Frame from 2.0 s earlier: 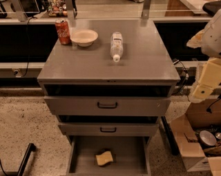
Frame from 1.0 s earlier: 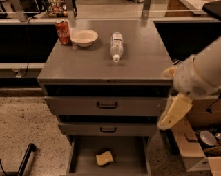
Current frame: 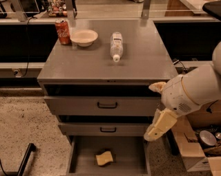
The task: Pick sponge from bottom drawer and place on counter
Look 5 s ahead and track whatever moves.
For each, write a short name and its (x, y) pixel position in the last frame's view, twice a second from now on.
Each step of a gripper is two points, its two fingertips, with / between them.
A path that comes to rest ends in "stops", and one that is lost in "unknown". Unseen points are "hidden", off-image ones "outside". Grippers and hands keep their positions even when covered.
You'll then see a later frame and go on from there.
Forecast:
robot gripper: (150, 87)/(146, 139) (135, 108)/(134, 160) (131, 118)/(129, 166) (133, 122)/(131, 169) (141, 131)/(137, 172) (138, 136)/(137, 175) (129, 136)/(131, 175) (121, 139)/(125, 175) (113, 141)/(120, 175) (116, 144)/(121, 175) (119, 145)/(120, 175)

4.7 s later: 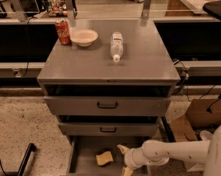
robot gripper: (117, 146)/(122, 175) (121, 145)/(119, 175) (121, 143)/(117, 173) (120, 140)/(114, 170) (118, 139)/(111, 167) (116, 139)/(108, 166) (115, 139)/(107, 166) (114, 140)/(106, 167) (113, 141)/(105, 167) (112, 141)/(105, 167) (110, 146)/(106, 163)

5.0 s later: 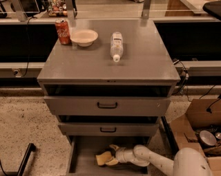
yellow sponge: (104, 158) (104, 158) (104, 158) (104, 159) (103, 161) (103, 164) (103, 164) (103, 162) (103, 157) (102, 158) (99, 158)
robot gripper: (110, 146)/(106, 163) (108, 149)/(106, 161) (107, 151)/(106, 160) (108, 150)/(106, 160) (109, 147)/(107, 163) (112, 143)/(107, 167) (113, 142)/(107, 169) (112, 145)/(107, 166) (109, 150)/(107, 161) (108, 151)/(106, 161) (106, 151)/(104, 160)

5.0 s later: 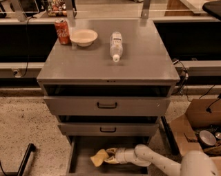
yellow sponge: (99, 158) (105, 158) (107, 161) (107, 164) (108, 164) (107, 165) (110, 157) (119, 138) (128, 128) (132, 122) (135, 105)
robot gripper: (106, 151)/(104, 160) (112, 151)/(110, 160) (114, 153)/(112, 164) (115, 155)/(113, 167) (116, 154)/(114, 167) (115, 154)/(113, 168) (118, 145)/(117, 159) (128, 126)/(127, 140) (137, 116)/(135, 129) (141, 111)/(140, 124) (144, 95)/(142, 107)

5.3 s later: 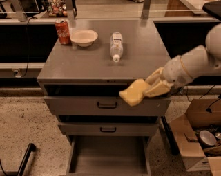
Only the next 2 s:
yellow sponge: (136, 92) (139, 75) (141, 66) (142, 62) (144, 57)
robot gripper: (145, 82)/(144, 93) (148, 65)/(146, 76) (150, 59)/(148, 68) (151, 57)/(148, 64) (152, 56)/(149, 61)

